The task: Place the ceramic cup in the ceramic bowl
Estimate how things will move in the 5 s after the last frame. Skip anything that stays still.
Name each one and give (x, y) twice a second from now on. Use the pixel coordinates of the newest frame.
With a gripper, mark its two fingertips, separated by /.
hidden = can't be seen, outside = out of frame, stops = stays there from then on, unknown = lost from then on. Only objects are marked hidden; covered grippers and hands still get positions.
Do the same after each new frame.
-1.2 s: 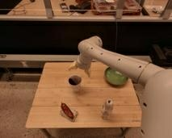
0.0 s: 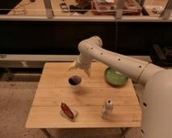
robot's right gripper: (87, 75)/(70, 70) (87, 75)/(70, 70) (87, 75)/(69, 71) (86, 70)/(69, 69) (87, 69)/(70, 70) (88, 70)/(72, 74) (88, 72)/(73, 77) (88, 73)/(73, 78) (90, 74)/(75, 79) (91, 75)/(76, 80) (92, 76)/(77, 80)

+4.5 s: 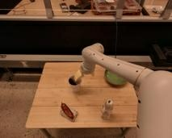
white ceramic cup: (75, 84) (75, 84) (75, 84) (76, 83) (77, 83) (77, 81) (86, 76) (98, 70) (109, 64) (117, 65) (119, 70)
robot's right gripper: (91, 75)/(76, 80) (92, 76)/(77, 80) (92, 76)/(77, 80) (90, 77)/(79, 80) (84, 79)/(82, 80) (84, 77)/(81, 78) (87, 74)/(84, 74) (101, 68)/(98, 67) (117, 63)/(114, 62) (126, 66)/(122, 63) (131, 74)/(118, 65)

